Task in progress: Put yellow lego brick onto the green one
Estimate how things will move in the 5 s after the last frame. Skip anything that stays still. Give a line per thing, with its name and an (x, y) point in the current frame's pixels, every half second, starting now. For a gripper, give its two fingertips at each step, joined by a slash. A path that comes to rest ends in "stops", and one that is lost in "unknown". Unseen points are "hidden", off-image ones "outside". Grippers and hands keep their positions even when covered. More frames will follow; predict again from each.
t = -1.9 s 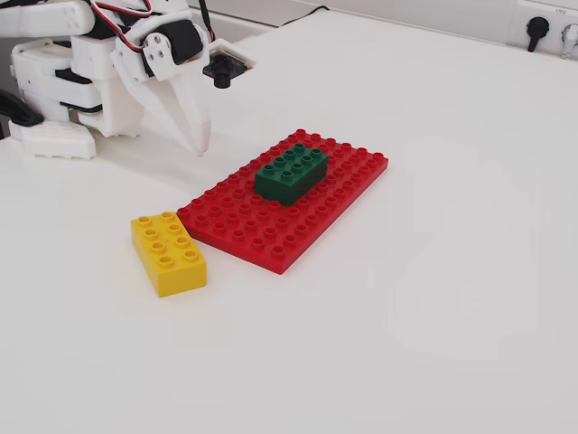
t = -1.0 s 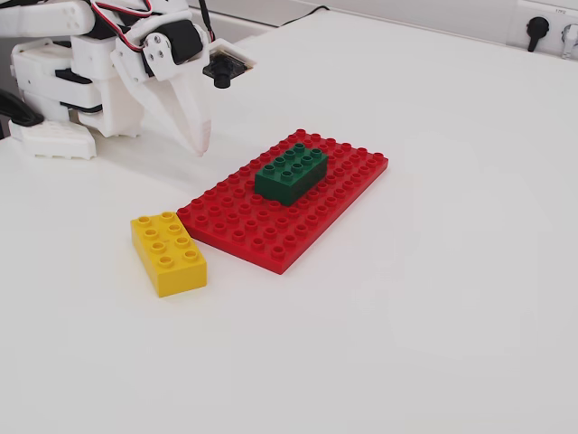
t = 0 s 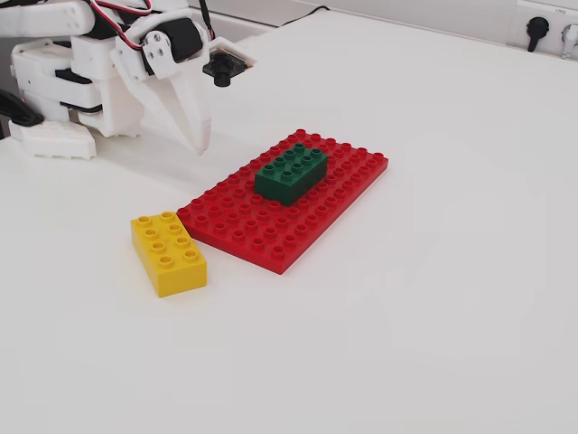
white robot gripper: (199, 154)/(203, 150) (198, 144)/(209, 137) (192, 92)/(215, 79) outside outside (117, 153)/(168, 150) (143, 187)/(217, 180) (130, 222)/(208, 212) (100, 242)/(180, 232) (112, 238)/(192, 230) (124, 234)/(204, 229)

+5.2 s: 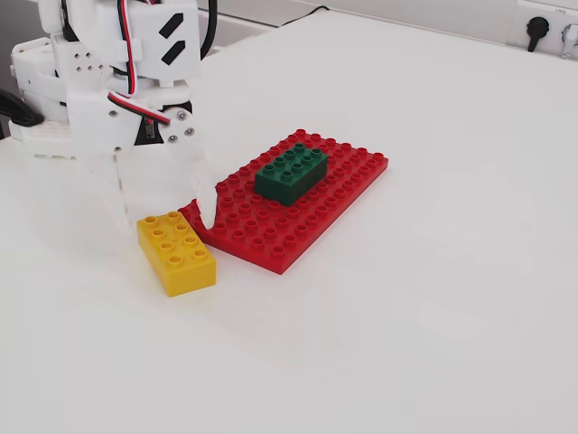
yellow lego brick: (176, 253) (176, 253) (166, 255) (169, 231) (185, 188) (254, 116) (278, 85) (266, 99) (265, 115) (275, 124) (286, 131)
white robot gripper: (128, 232)/(209, 228) (127, 252)/(206, 239) (128, 258)/(195, 247) (139, 234)/(198, 225) (155, 192)/(214, 185) (220, 123)/(278, 108) (252, 88)/(310, 83) (245, 93)/(294, 93) (244, 109)/(294, 108) (256, 118)/(304, 120) (267, 125)/(314, 130)

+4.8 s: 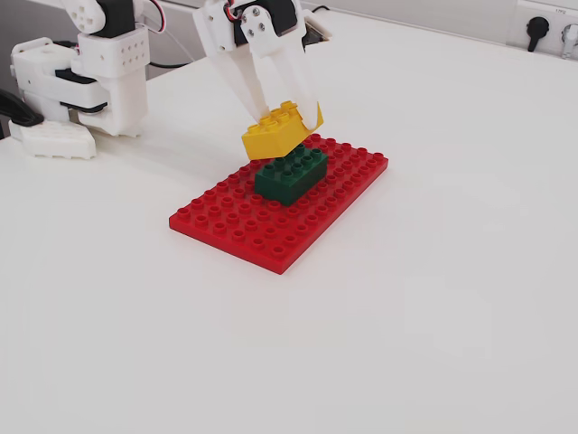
yellow lego brick: (283, 130) (291, 134) (297, 129) (295, 126) (283, 135) (278, 140) (267, 133) (259, 105) (268, 87) (289, 106) (286, 125)
white robot gripper: (264, 124)/(312, 128) (274, 127)/(320, 133) (278, 124)/(326, 127) (275, 120)/(323, 123) (265, 128)/(310, 132) (259, 132)/(304, 138) (248, 126)/(295, 131) (241, 96)/(289, 105) (250, 75)/(298, 92) (274, 95)/(318, 114) (270, 115)/(314, 132)

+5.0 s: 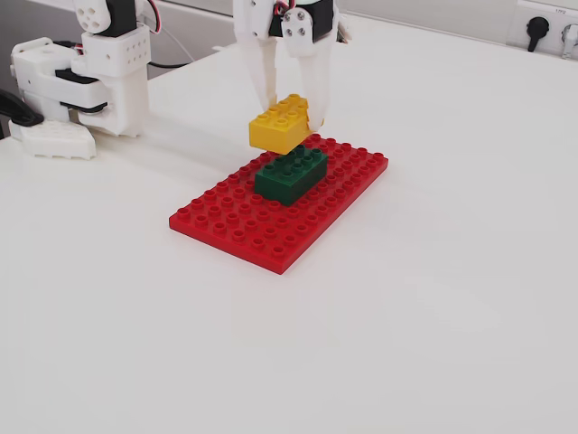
yellow lego brick: (286, 124) (282, 138) (281, 142) (287, 142) (291, 139) (288, 143) (288, 149) (294, 142) (289, 146) (291, 149) (286, 147)
white robot gripper: (270, 114)/(314, 131) (264, 128)/(310, 145) (263, 132)/(310, 148) (270, 132)/(317, 148) (275, 129)/(321, 145) (272, 133)/(317, 150) (271, 138)/(316, 156) (276, 134)/(322, 149) (273, 137)/(318, 153) (274, 140)/(319, 156) (266, 145)/(331, 160)

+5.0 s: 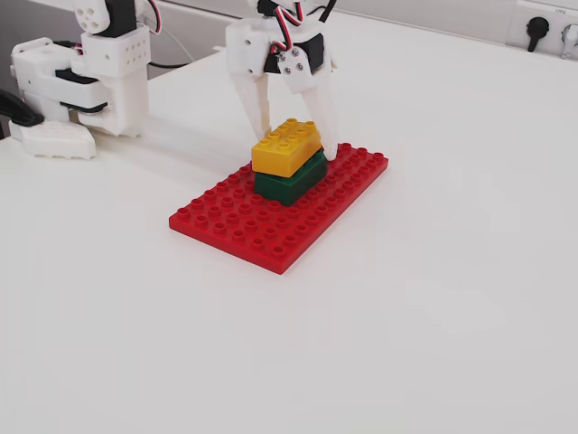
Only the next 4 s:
white robot gripper: (266, 145)/(331, 160) (278, 107)/(349, 108) (261, 52)/(298, 44) (228, 69)/(238, 62) (196, 144)/(201, 140) (197, 152)/(202, 148) (198, 157)/(202, 153) stops

